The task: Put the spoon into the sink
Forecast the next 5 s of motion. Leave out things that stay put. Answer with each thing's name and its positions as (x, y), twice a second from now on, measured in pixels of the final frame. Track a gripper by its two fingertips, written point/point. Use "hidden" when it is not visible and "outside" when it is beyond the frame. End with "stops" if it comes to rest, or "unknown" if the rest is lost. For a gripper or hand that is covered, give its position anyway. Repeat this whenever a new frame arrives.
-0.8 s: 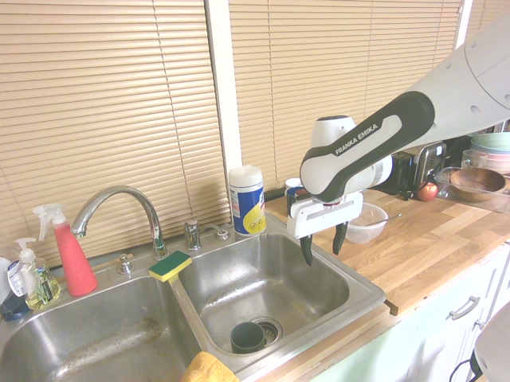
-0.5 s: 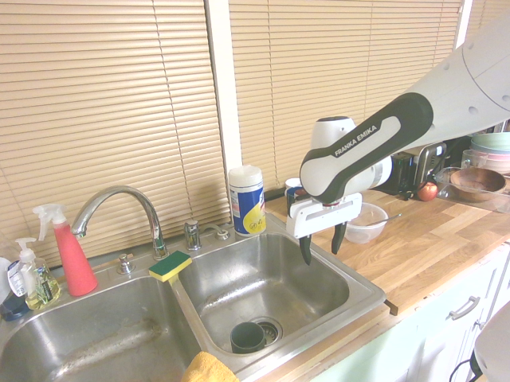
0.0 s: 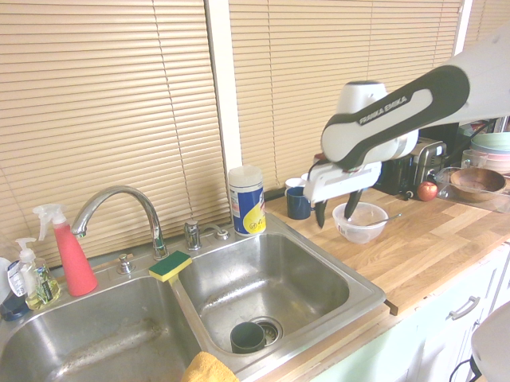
metal spoon: (375, 222) (375, 222) (375, 222) (375, 222) (374, 223) (374, 224) (373, 224) (372, 218) (371, 208) (335, 215) (301, 235)
robot gripper: (321, 228)/(347, 218) (342, 214)/(367, 206) (351, 214)/(375, 206) (354, 221)/(376, 213) (359, 225)/(377, 218) (366, 226)/(378, 222) (372, 226)/(378, 224) (373, 222)/(376, 221) (372, 212)/(375, 211) (337, 218)/(340, 217) (304, 238)/(307, 237)

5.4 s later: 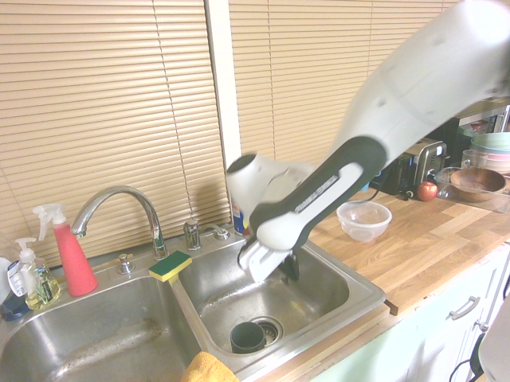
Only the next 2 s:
metal spoon: (292, 275) (293, 292) (296, 304) (295, 310) (296, 312)
robot gripper: (295, 280)/(297, 279) (297, 297)/(299, 295) (300, 307)/(303, 305) (296, 310)/(299, 307) (295, 313)/(300, 309)

